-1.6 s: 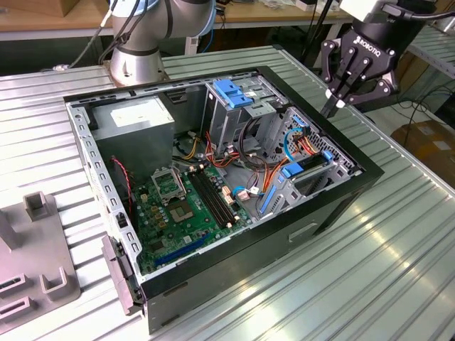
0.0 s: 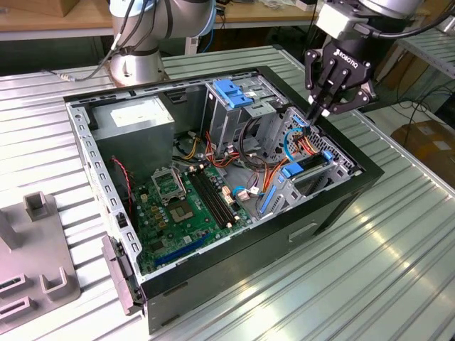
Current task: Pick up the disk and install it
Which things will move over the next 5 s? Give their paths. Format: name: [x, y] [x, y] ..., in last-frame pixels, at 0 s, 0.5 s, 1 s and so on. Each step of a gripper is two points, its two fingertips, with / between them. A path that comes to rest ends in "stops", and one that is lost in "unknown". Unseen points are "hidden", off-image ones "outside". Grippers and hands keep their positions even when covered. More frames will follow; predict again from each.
gripper: [313, 118]/[315, 121] [307, 121]/[313, 126] [307, 129]/[313, 134] [309, 132]/[311, 134] [309, 132]/[311, 134] [309, 133]/[311, 135] [310, 135]/[313, 137] [312, 137]/[314, 140] [312, 138]/[314, 140] [315, 142]/[317, 145] [315, 143]/[317, 145]

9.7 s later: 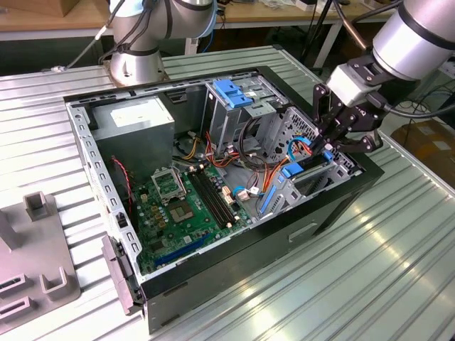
gripper: [316, 146]/[318, 148] [314, 148]/[317, 151] [313, 149]/[315, 152] [312, 150]/[314, 153] [311, 150]/[313, 153] [309, 151]/[311, 153] [310, 151]/[312, 154] [310, 151]/[312, 154] [309, 152]/[311, 155] stops

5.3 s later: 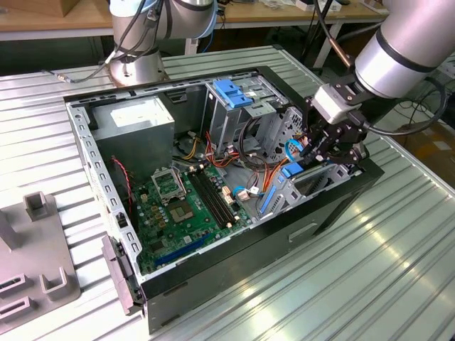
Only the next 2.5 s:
gripper: [307, 154]/[310, 158] [307, 149]/[312, 156] [309, 146]/[314, 152] [310, 145]/[314, 151] [312, 148]/[312, 148] [313, 147]/[313, 147]

